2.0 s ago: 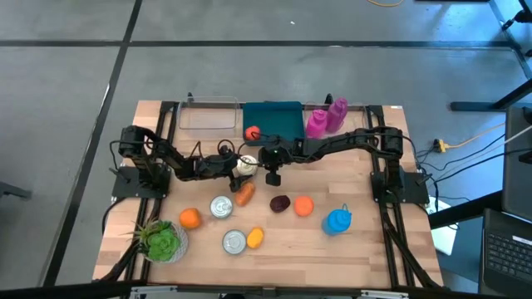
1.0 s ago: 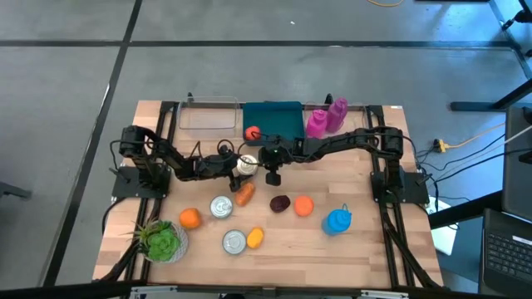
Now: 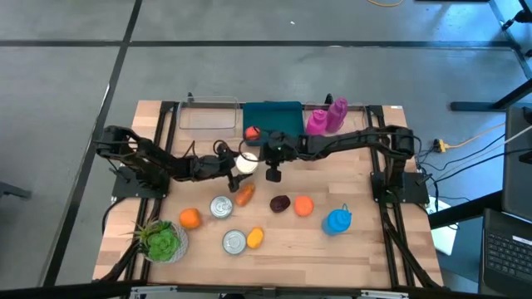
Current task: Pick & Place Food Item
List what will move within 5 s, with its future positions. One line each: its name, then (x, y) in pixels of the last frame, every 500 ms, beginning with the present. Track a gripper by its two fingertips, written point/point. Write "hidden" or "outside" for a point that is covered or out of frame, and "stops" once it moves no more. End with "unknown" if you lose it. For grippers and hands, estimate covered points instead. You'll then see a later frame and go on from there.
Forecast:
small tin can with pull-tab lid: (247, 164) (246, 162) (229, 147) (215, 128) (213, 113) (221, 110) (227, 108) (226, 110) (222, 109) (225, 109) (226, 112)
robot's left gripper: (246, 156)/(252, 172) (245, 152)/(251, 169) (226, 138)/(235, 154) (208, 118)/(222, 131) (205, 106)/(221, 115) (213, 106)/(228, 112) (218, 104)/(233, 110) (216, 106)/(231, 112) (213, 107)/(228, 110) (214, 105)/(230, 109) (215, 110)/(230, 113)
robot's right gripper: (259, 159)/(259, 158) (263, 156)/(263, 155) (265, 146)/(265, 146) (288, 141)/(288, 140) (294, 151)/(294, 150) stops

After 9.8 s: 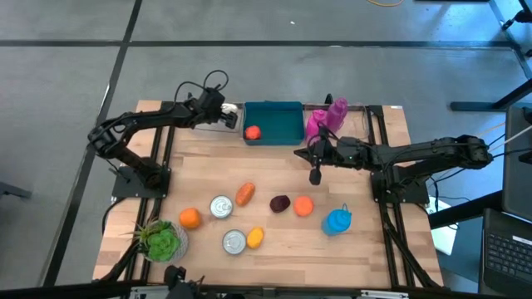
small tin can with pull-tab lid: (229, 112) (230, 112) (231, 113) (232, 113) (233, 110) (232, 108) (232, 112) (228, 110) (225, 109) (228, 113) (235, 122)
robot's left gripper: (219, 108)/(234, 115) (217, 106)/(232, 115) (219, 107)/(233, 118) (225, 107)/(238, 119) (227, 104)/(240, 116) (225, 101)/(238, 113) (225, 105)/(238, 118) (226, 104)/(238, 116) (221, 105)/(234, 118) (218, 102)/(232, 114) (227, 101)/(237, 116)
robot's right gripper: (294, 152)/(294, 152) (277, 133)/(277, 133) (248, 115)/(248, 115) (240, 109)/(240, 109) (241, 112)/(241, 112) (241, 115)/(241, 115) (238, 106)/(238, 106) (241, 112)/(241, 112) (243, 107)/(243, 106) (265, 107)/(265, 107) (288, 120)/(288, 120)

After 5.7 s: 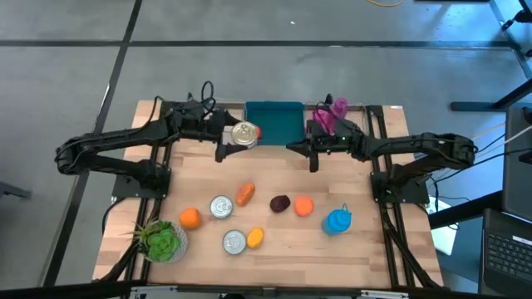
small tin can with pull-tab lid: (244, 135) (250, 140) (255, 143) (259, 146) (263, 146) stops
robot's left gripper: (246, 124)/(247, 145) (254, 130)/(257, 154) (252, 129)/(256, 153) (258, 131)/(262, 154) (266, 132)/(268, 155) (266, 133)/(268, 156) (260, 132)/(265, 156) (238, 123)/(249, 146) (246, 130)/(255, 146) (259, 135)/(266, 153) (261, 136)/(266, 150)
robot's right gripper: (286, 147)/(286, 146) (274, 154)/(272, 148) (274, 151)/(269, 140) (272, 148)/(267, 138) stops

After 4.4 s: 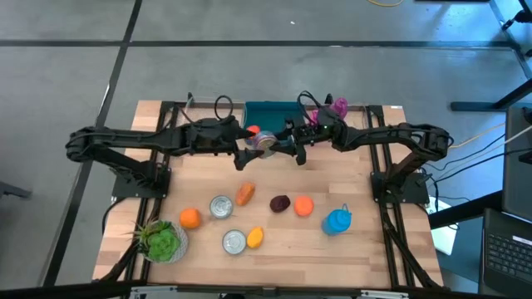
small tin can with pull-tab lid: (264, 144) (264, 144) (264, 145) (264, 145) (258, 138) (240, 122) (231, 116) (226, 112) (229, 114) (230, 117) (230, 119)
robot's left gripper: (256, 135)/(264, 152) (260, 135)/(267, 151) (261, 139)/(265, 147) (260, 138)/(263, 146) (253, 130)/(256, 139) (234, 117)/(239, 123) (223, 111)/(228, 116) (225, 109)/(231, 112) (220, 111)/(227, 113) (223, 117)/(229, 118) (226, 115)/(233, 116)
robot's right gripper: (270, 147)/(268, 139) (270, 147)/(268, 139) (270, 147)/(268, 139) (270, 149)/(268, 138) (278, 139)/(272, 125) (293, 133)/(296, 116) (302, 144)/(307, 129) (304, 148)/(308, 135) stops

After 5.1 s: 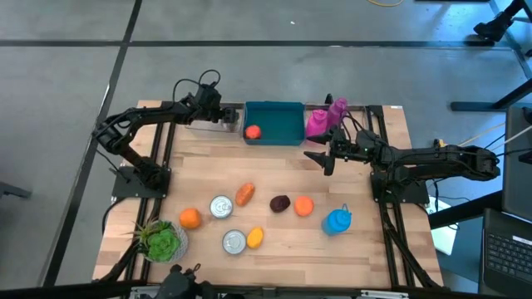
robot's left gripper: (226, 115)/(234, 115) (225, 113)/(233, 113) (223, 108)/(232, 108) (231, 110)/(235, 110) (232, 113)/(233, 113) (237, 116)/(237, 116) (234, 116)/(234, 116) (228, 116)/(228, 116) (229, 112)/(229, 112) (230, 115)/(230, 115) (221, 145)/(221, 145)

